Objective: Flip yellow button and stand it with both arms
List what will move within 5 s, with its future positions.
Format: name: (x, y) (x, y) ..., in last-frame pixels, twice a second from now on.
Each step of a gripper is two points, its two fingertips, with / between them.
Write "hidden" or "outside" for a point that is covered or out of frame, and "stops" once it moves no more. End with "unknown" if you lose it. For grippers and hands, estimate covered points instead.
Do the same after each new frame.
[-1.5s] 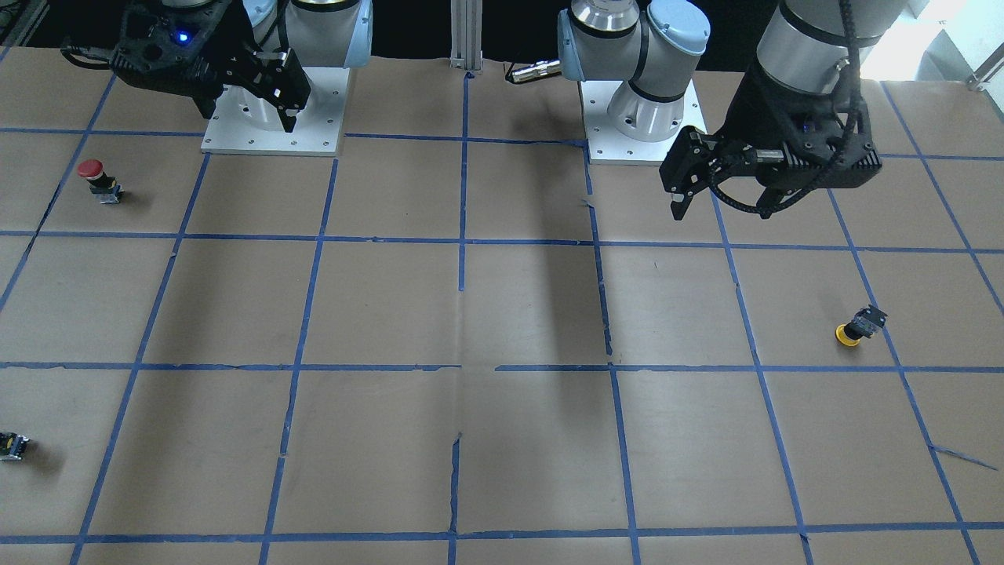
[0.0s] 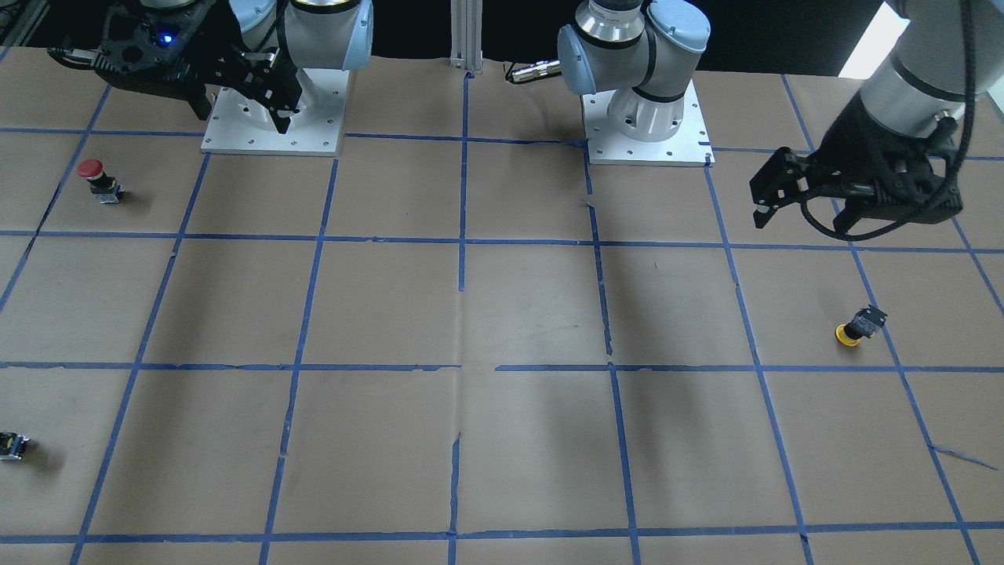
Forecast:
yellow push button: (860, 326) (860, 326) (860, 326) (860, 326) (860, 326) (860, 326) (860, 326) (860, 326) (852, 323) (806, 298) (761, 274)
robot's left gripper: (829, 230)/(756, 224) (893, 272)/(824, 251) (934, 322)/(874, 287) (925, 359)/(872, 320) (898, 346)/(848, 310) (895, 343)/(845, 310) (892, 332)/(845, 300) (887, 331)/(844, 302) (877, 326)/(848, 306) (882, 321)/(860, 307) (851, 289)/(830, 272)

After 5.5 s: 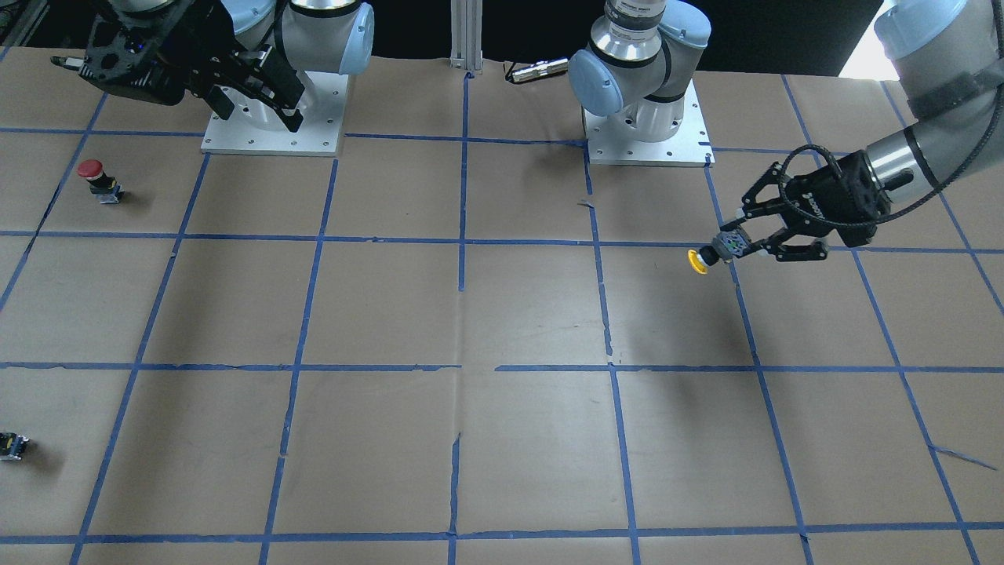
yellow push button: (718, 251) (623, 203) (527, 156) (447, 115) (432, 100) (417, 86) (413, 81) stops
robot's left gripper: (736, 252)/(723, 230) (632, 190)/(627, 162) (518, 149)/(516, 115) (451, 118)/(450, 81) (427, 97)/(426, 60) stops
robot's right gripper: (293, 125)/(230, 113) (307, 119)/(276, 105) (338, 119)/(334, 88) (357, 125)/(366, 87) (354, 128)/(368, 80) (352, 136)/(358, 87) (364, 121)/(364, 73) (374, 106)/(372, 59) (393, 99)/(387, 52) (396, 98)/(389, 55) (400, 90)/(397, 69)

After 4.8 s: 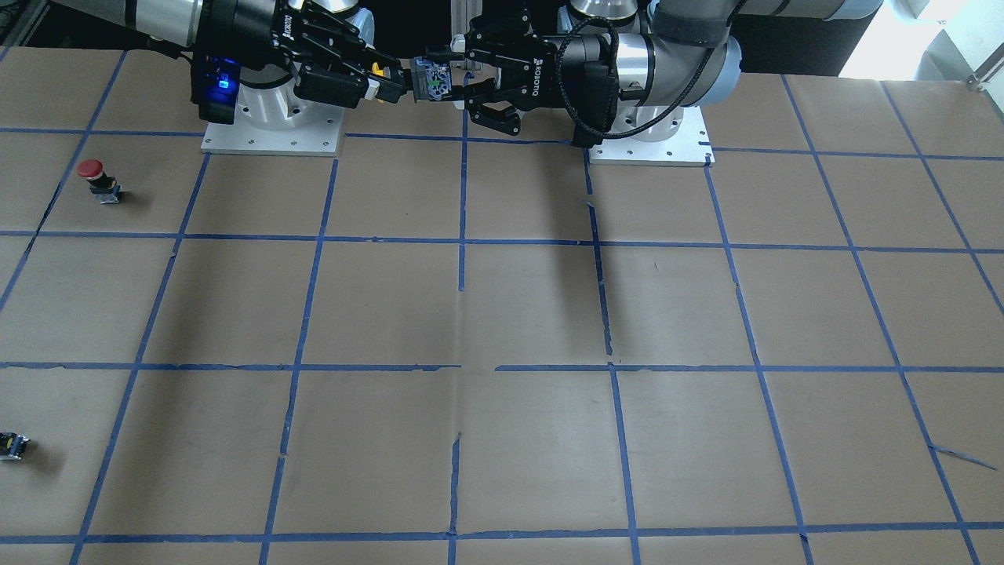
yellow push button: (413, 80) (411, 80) (398, 84) (360, 98) (319, 113) (222, 147) (132, 182) (93, 221) (55, 259) (43, 284) (48, 300)
robot's left gripper: (426, 90)/(424, 56) (426, 92)/(425, 58) (432, 105)/(430, 43) (470, 107)/(468, 30) (567, 144)/(540, 87) (660, 221)/(608, 198) (697, 253)/(628, 246) (704, 234)/(629, 233) (705, 233)/(630, 233) (711, 228)/(636, 230) (715, 229)/(640, 231)
robot's right gripper: (400, 93)/(395, 63) (400, 89)/(397, 68) (399, 89)/(396, 68) (382, 96)/(380, 75) (314, 114)/(306, 99) (221, 137)/(199, 134) (138, 181)/(107, 189) (85, 223)/(52, 237) (57, 247)/(29, 267) (47, 280)/(23, 301) (58, 294)/(38, 316)

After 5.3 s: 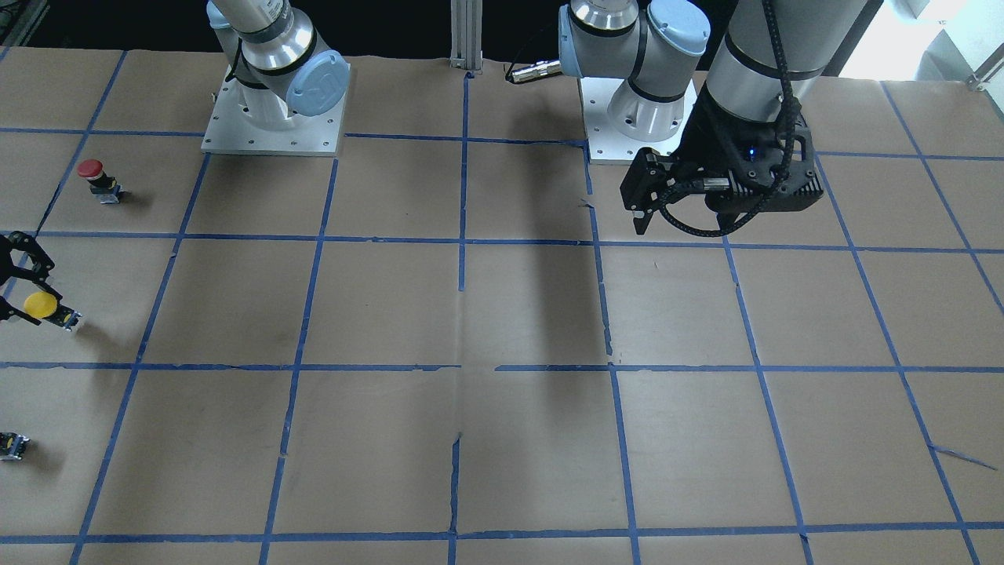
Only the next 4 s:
robot's left gripper: (717, 226)/(641, 229) (723, 208)/(647, 211) (717, 213)/(642, 216) (720, 213)/(645, 216) (723, 211)/(646, 211) stops
robot's right gripper: (60, 299)/(40, 321) (63, 300)/(44, 322) (64, 285)/(23, 329) (33, 262)/outside (83, 221)/(14, 237) (186, 204)/(122, 195) (255, 159)/(186, 144) (261, 135)/(190, 120) (274, 144)/(205, 131)

